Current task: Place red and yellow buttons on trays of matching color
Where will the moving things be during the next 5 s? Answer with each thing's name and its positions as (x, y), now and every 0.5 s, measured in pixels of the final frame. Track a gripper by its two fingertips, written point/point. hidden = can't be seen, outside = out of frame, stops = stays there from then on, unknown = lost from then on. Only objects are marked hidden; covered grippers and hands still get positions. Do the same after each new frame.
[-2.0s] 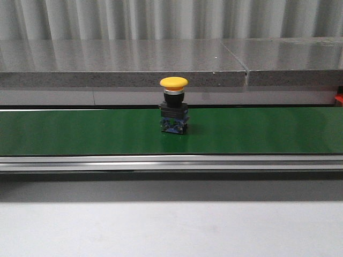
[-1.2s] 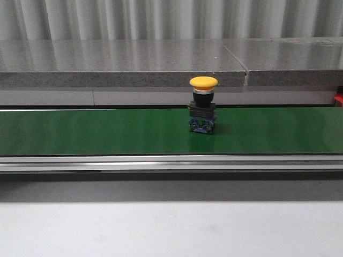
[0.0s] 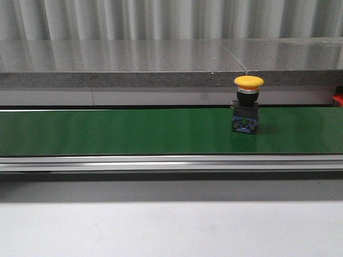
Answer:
yellow mushroom push button: (247, 105) (267, 105) (286, 104) hidden hidden hidden hidden hidden hidden hidden hidden
robot's right gripper: outside (340, 86)/outside (302, 100)/(329, 97) (290, 105)/(315, 103) (303, 89)/(320, 88) outside stops

